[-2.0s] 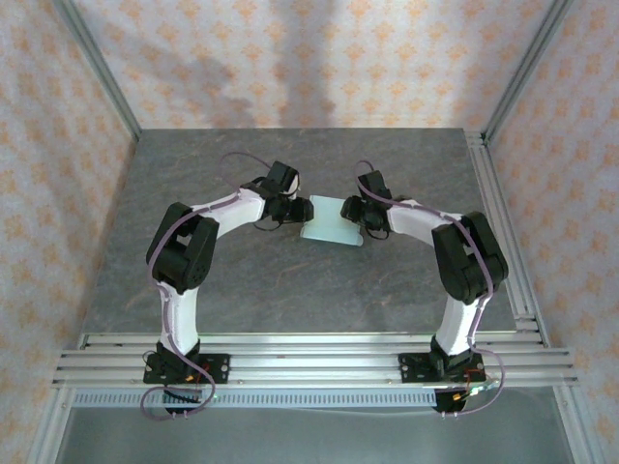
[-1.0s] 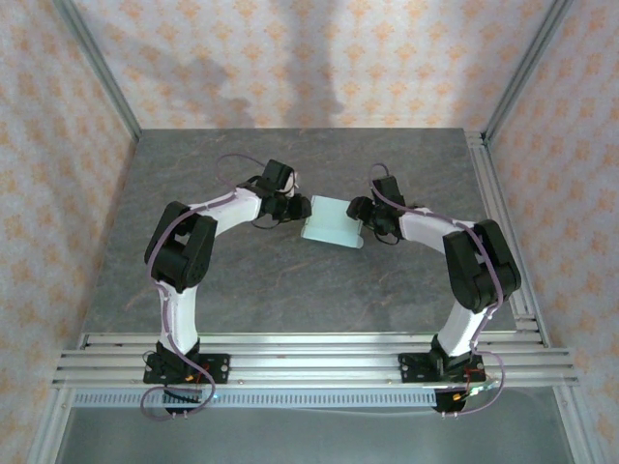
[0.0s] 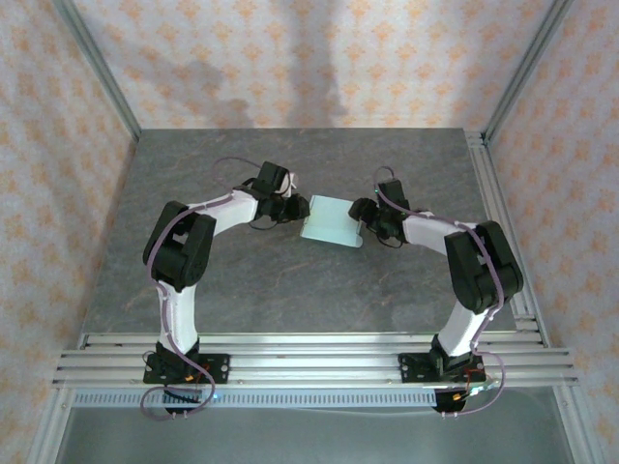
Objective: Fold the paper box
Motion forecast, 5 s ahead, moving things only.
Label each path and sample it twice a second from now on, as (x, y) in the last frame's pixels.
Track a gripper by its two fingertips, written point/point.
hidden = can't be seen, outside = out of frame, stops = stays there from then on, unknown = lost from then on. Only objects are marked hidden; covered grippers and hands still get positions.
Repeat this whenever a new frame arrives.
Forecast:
mint green paper box: (333, 221) (331, 216) (330, 211) (336, 197) (342, 183) (348, 169) (345, 169) (342, 172) (343, 175) (341, 178) (329, 184)
robot's left gripper: (302, 214)/(307, 213) (301, 211)/(302, 211) (301, 210)/(303, 210) (293, 214)/(301, 211) (269, 189)/(293, 192) (281, 176)/(309, 203) (300, 173)/(319, 203) (310, 170)/(322, 192) (311, 173)/(319, 187) (313, 177)/(318, 188) (308, 181)/(313, 193)
robot's right gripper: (355, 212)/(372, 223) (347, 204)/(362, 218) (343, 198)/(351, 209) (343, 200)/(349, 208) (352, 183)/(357, 192) (367, 158)/(372, 167) (362, 154)/(364, 165) (359, 163)/(361, 174) (359, 163)/(361, 175) (359, 165)/(361, 177) (361, 156)/(364, 179)

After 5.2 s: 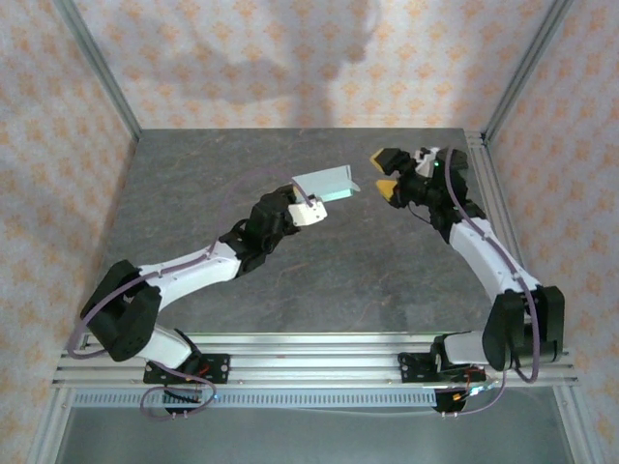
mint green paper box: (324, 187) (310, 222) (311, 252) (311, 252) (311, 252) (311, 252) (311, 252) (311, 252) (311, 252) (313, 250) (315, 248)
robot's left gripper: (297, 189)/(303, 201) (284, 221)/(289, 234) (288, 248)/(291, 260) (288, 250)/(292, 262) (289, 249)/(292, 261) (289, 249)/(292, 261) (289, 249)/(292, 261) (289, 250)/(292, 262) (289, 250)/(292, 262) (289, 249)/(293, 261) (293, 246)/(297, 259)
robot's right gripper: (372, 159)/(378, 182) (381, 169)/(400, 179) (351, 220)/(369, 208) (343, 245)/(349, 239) (342, 241)/(343, 240) (341, 239)/(344, 236) (344, 237)/(352, 230) (345, 240)/(354, 231) (344, 234)/(344, 234) (345, 232)/(345, 232) (347, 230)/(347, 230)

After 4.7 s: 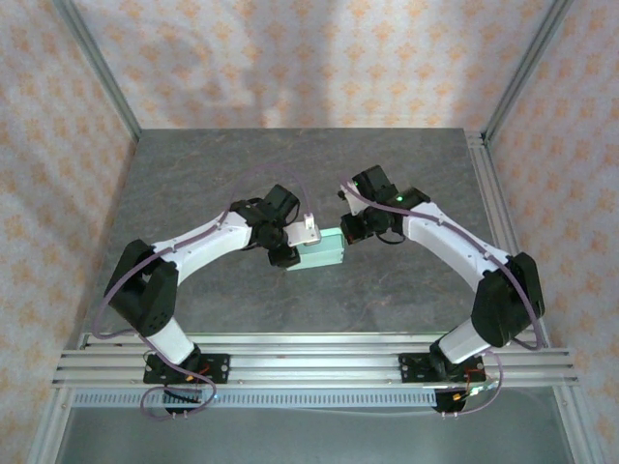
robot's left gripper: (291, 247)/(295, 259) (293, 246)/(297, 258) (294, 245)/(298, 258) (294, 243)/(299, 258) (290, 243)/(299, 262) (283, 228)/(302, 256) (261, 228)/(292, 235) (270, 240)/(290, 242) (281, 239)/(292, 241) (284, 240)/(287, 240) (284, 240)/(285, 240)

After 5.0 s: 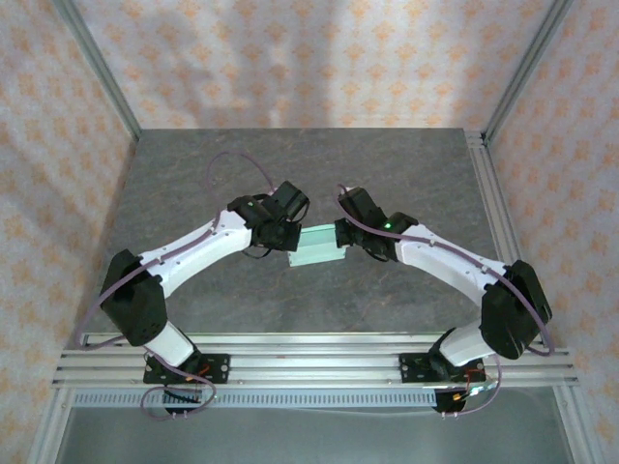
robot's left gripper: (284, 240)/(285, 240) (284, 240)/(285, 240) (286, 240)/(286, 240) (289, 241)/(289, 241) (288, 244)/(288, 244) (288, 244)/(288, 244) (289, 245)/(289, 245) (286, 246)/(292, 246) (276, 241)/(310, 236) (275, 246)/(295, 239) (284, 245)/(294, 241)
robot's right gripper: (346, 227)/(346, 227) (346, 227)/(346, 227) (346, 227)/(346, 227) (346, 227)/(346, 227) (346, 232)/(346, 231) (341, 236)/(354, 233) (335, 207)/(356, 208) (336, 224)/(354, 226) (336, 225)/(353, 228) (334, 227)/(351, 229) (328, 229)/(350, 231)

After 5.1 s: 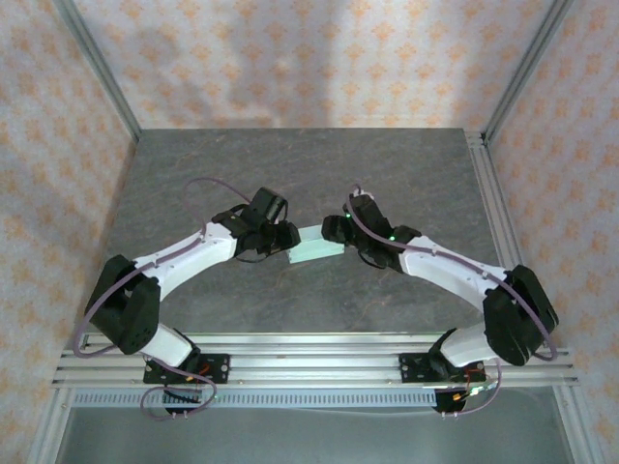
mint green paper box: (314, 243) (316, 241) (315, 239) (315, 237) (315, 234) (316, 236) (316, 236) (316, 236) (316, 233) (316, 224) (315, 214)
robot's left gripper: (285, 244)/(295, 240) (284, 242)/(296, 238) (274, 240)/(287, 235) (283, 238)/(290, 235) (282, 231)/(290, 228) (263, 233)/(292, 228) (306, 200)/(323, 229) (314, 217)/(316, 241) (311, 225)/(311, 236) (309, 209)/(309, 221) (312, 203)/(311, 219)
robot's right gripper: (329, 225)/(351, 228) (338, 225)/(352, 229) (339, 225)/(349, 228) (339, 223)/(345, 225) (341, 220)/(345, 221) (337, 222)/(359, 228) (358, 217)/(382, 226) (359, 220)/(383, 229) stops

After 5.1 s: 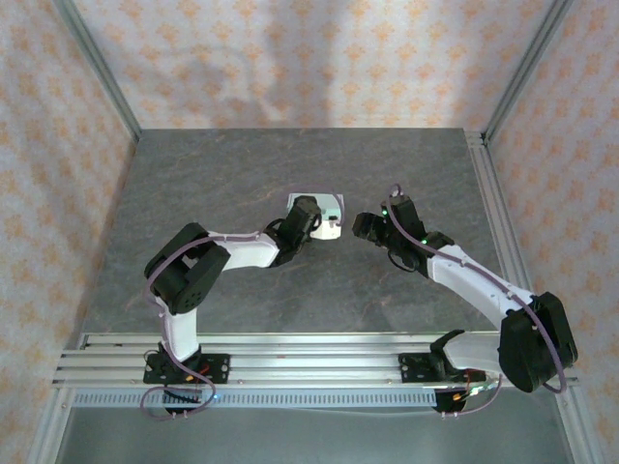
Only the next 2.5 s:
robot's left gripper: (311, 201)/(310, 220) (309, 197)/(309, 227) (244, 176)/(273, 199) (180, 205)/(216, 205) (176, 204)/(212, 203) (185, 217)/(219, 215)
robot's right gripper: (360, 223)/(385, 231) (360, 224)/(385, 232) (377, 214)/(409, 221) (414, 215)/(449, 221) (426, 214)/(458, 224) (424, 210)/(456, 220)

